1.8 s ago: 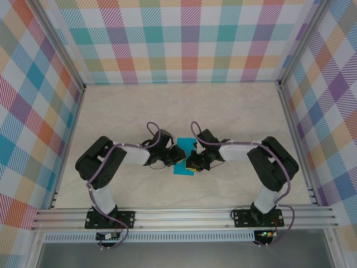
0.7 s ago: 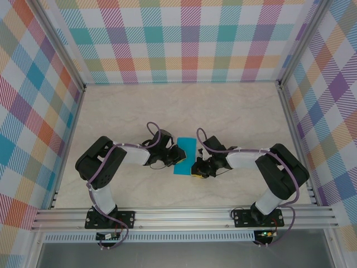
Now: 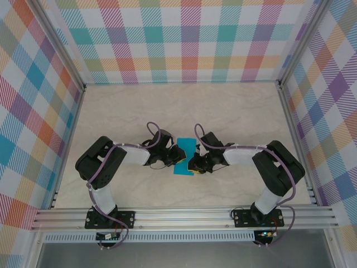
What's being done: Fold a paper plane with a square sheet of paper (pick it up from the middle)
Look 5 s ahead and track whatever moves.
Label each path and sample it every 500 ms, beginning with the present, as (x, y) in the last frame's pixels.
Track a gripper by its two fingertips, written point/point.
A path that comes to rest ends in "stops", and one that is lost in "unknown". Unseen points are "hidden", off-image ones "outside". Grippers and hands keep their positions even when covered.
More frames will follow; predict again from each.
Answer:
robot's left gripper: (185, 159)/(186, 158) (184, 159)/(187, 157) (187, 160)/(190, 158) (186, 161)/(188, 160) (185, 160)/(187, 159) (181, 156)/(184, 155) (177, 152)/(179, 151) (178, 146)/(180, 145) (182, 155)/(184, 154) stops

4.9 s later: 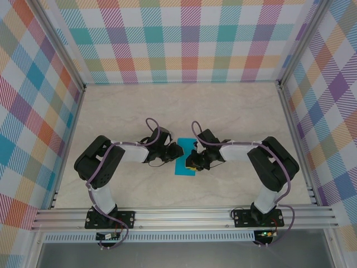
robot's left gripper: (182, 155)/(183, 154) (182, 155)/(183, 154) (182, 155)/(183, 154) (182, 155)/(183, 154) (182, 155)/(183, 154) (182, 155)/(184, 154) (182, 155)/(184, 154) (182, 155)/(184, 154) (182, 155)/(183, 154) (181, 155)/(183, 154) (178, 149)/(181, 147)
robot's right gripper: (186, 167)/(188, 168) (189, 172)/(191, 173) (192, 174)/(194, 175) (192, 171)/(195, 172) (192, 163)/(198, 166) (192, 164)/(197, 167) (191, 162)/(195, 164) (192, 161)/(197, 163) (191, 161)/(195, 163) stops

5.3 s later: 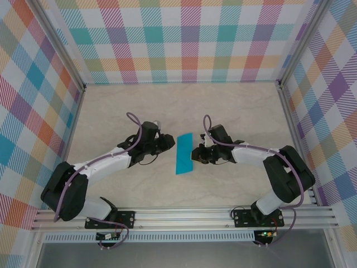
blue folded paper: (185, 154) (207, 138) (219, 145) (209, 155) (201, 156) (197, 156) stops
robot's left gripper: (170, 143)/(174, 142) (157, 145)/(163, 142) (145, 147)/(153, 143) (138, 149)/(147, 144) (138, 151)/(147, 146) (141, 154)/(151, 150) (147, 154)/(157, 150) (147, 155)/(157, 151) (159, 153)/(166, 150) (173, 151)/(178, 149) (182, 151)/(187, 149)
robot's right gripper: (190, 159)/(191, 159) (204, 143)/(205, 144) (220, 150)/(220, 150) (202, 158)/(203, 157) (192, 161)/(194, 161) (179, 160)/(185, 160) (180, 147)/(189, 148) (178, 137)/(186, 139) (192, 149)/(199, 151) (199, 164)/(204, 166) (196, 161)/(201, 164)

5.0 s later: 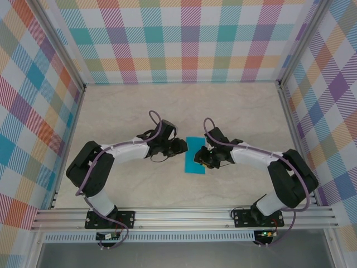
robot's left gripper: (183, 151)/(187, 149) (188, 155)/(191, 154) (188, 156)/(190, 155) (188, 156)/(190, 155) (188, 156)/(190, 156) (188, 156)/(190, 156) (188, 156)/(190, 156) (188, 156)/(190, 156) (184, 153)/(191, 152) (188, 167)/(198, 174) (194, 168)/(202, 178)
robot's right gripper: (196, 161)/(201, 163) (203, 162)/(208, 165) (201, 163)/(207, 167) (199, 161)/(204, 165) (199, 158)/(204, 161) (199, 156)/(204, 159) (199, 154)/(203, 157) stops

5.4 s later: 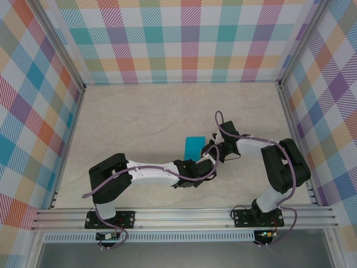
robot's left gripper: (196, 168)/(198, 171) (195, 168)/(195, 168) (193, 166)/(193, 166) (192, 164)/(192, 164) (188, 162)/(188, 162) (187, 159)/(187, 159) stops
robot's right gripper: (201, 156)/(202, 157) (201, 155)/(205, 158) (202, 145)/(204, 146) (196, 145)/(198, 146) (196, 146)/(198, 147) (196, 146)/(198, 147) (196, 146)/(198, 147) (196, 146)/(198, 147) (196, 146)/(198, 147) (197, 145)/(199, 146) (197, 152)/(198, 153)

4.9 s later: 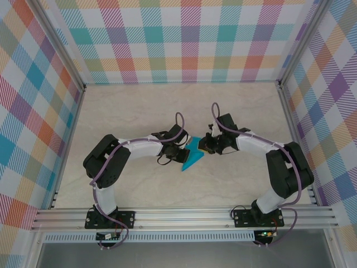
robot's right gripper: (198, 148)/(199, 149) (190, 156)/(191, 156) (190, 159)/(192, 160) (191, 160)/(192, 161) (195, 155)/(197, 156) (197, 157)/(199, 158) (199, 155)/(200, 156) (194, 157)/(194, 157) (189, 165)/(189, 165) (188, 164)/(189, 165) (188, 162)/(188, 162)

